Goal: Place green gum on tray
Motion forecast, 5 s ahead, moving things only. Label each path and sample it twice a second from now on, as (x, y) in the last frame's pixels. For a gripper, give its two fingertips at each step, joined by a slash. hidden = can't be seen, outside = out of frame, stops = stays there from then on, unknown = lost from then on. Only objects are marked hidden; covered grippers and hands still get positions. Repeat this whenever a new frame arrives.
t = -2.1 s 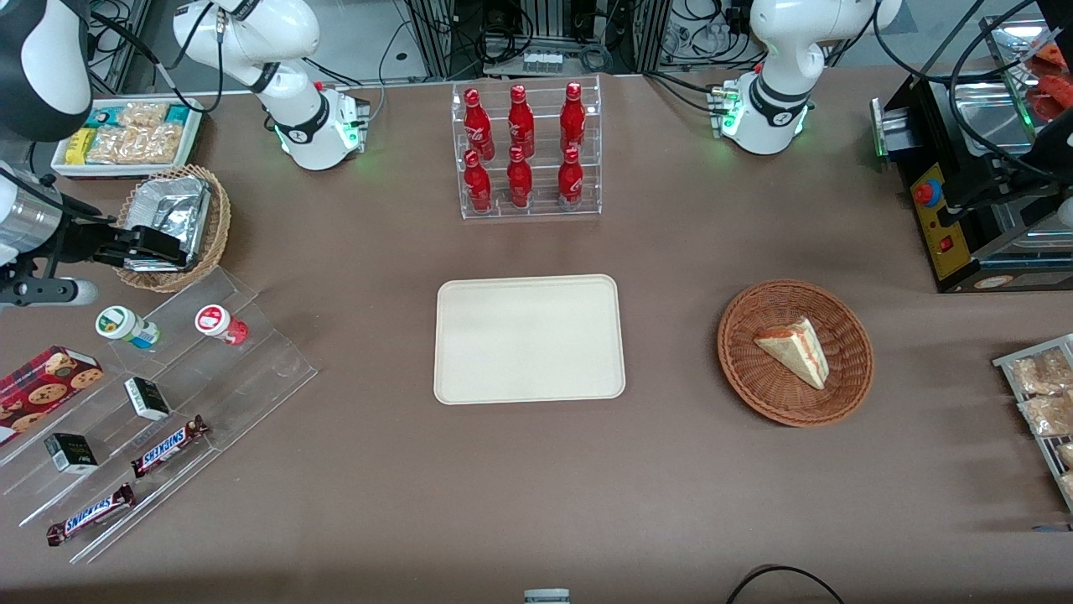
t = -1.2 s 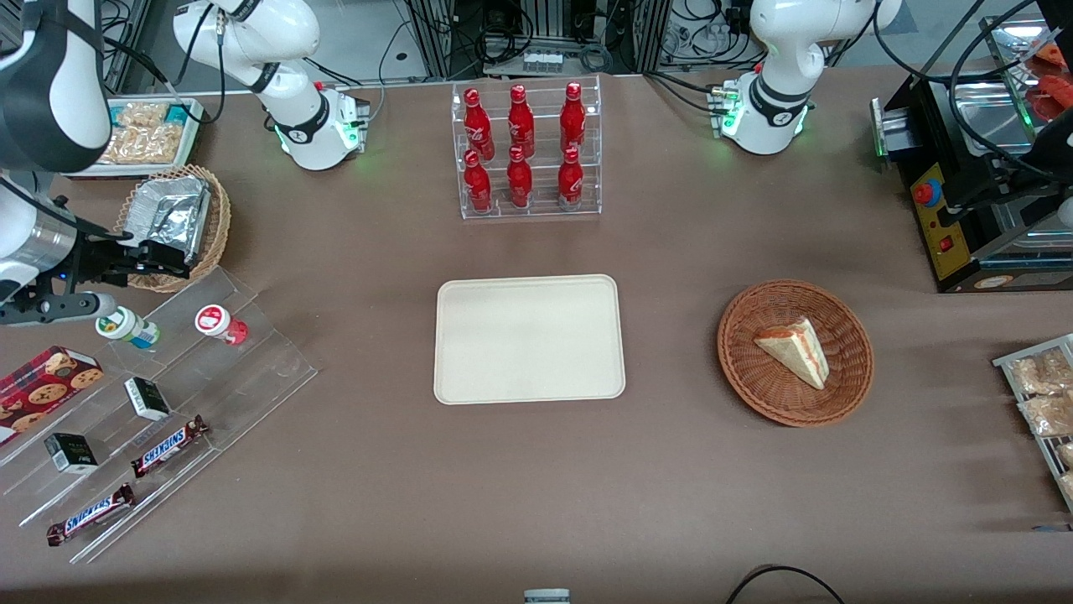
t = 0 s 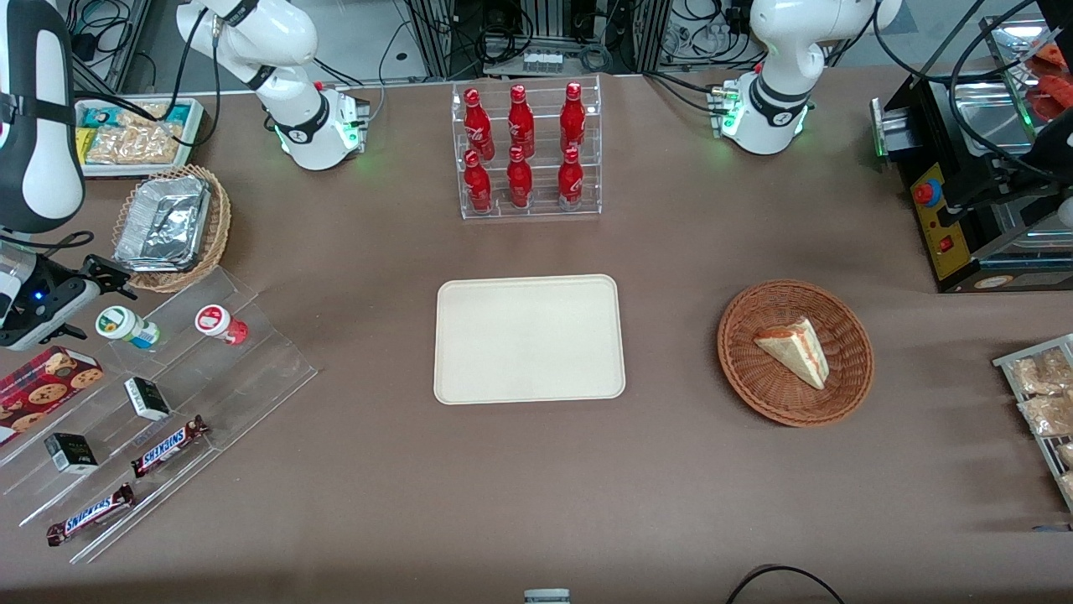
green gum container: (126, 325) (126, 325) (126, 325) (126, 325) (127, 325) (145, 322) (231, 320) (326, 315) (418, 317) (479, 322) (514, 326)
gripper: (86, 334)/(132, 298) (91, 341)/(137, 306) (102, 344)/(147, 310) (109, 339)/(139, 316) (110, 336)/(136, 314) (121, 334)/(150, 311) (209, 326)/(239, 310) (306, 313)/(338, 304) (398, 320)/(429, 317) (473, 327)/(502, 329) (502, 331)/(529, 333)

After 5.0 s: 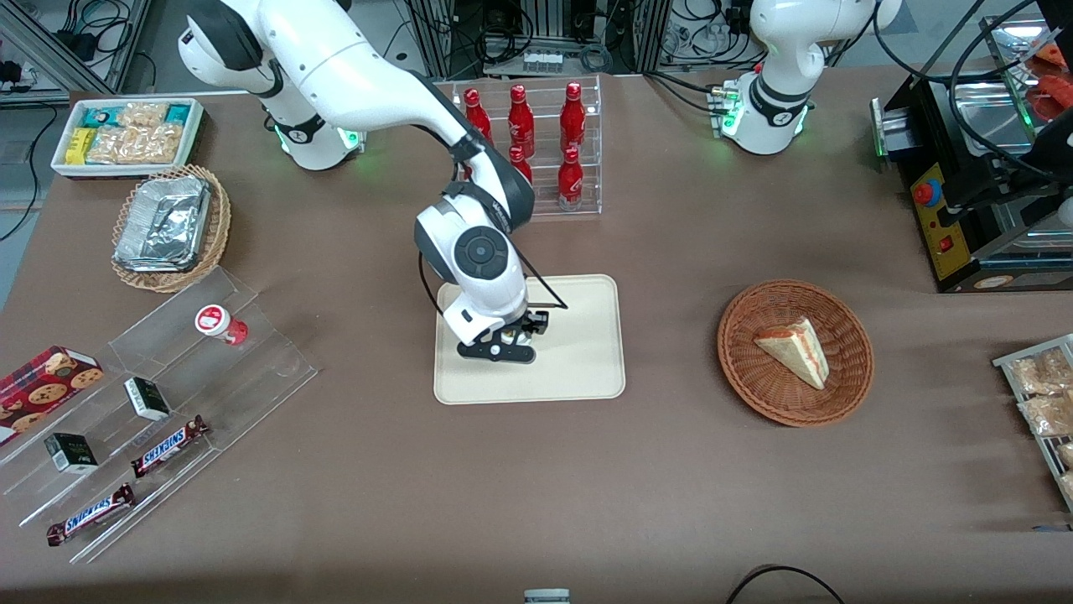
gripper: (501, 331)/(529, 334) (510, 329)/(537, 331) (508, 329)/(543, 331) (503, 328)/(547, 332) (506, 329)/(550, 332) (476, 320)/(524, 319) (416, 308)/(469, 303) (352, 318)/(408, 312) (249, 324)/(306, 324) (198, 319)/(254, 319) (149, 299)/(206, 295)

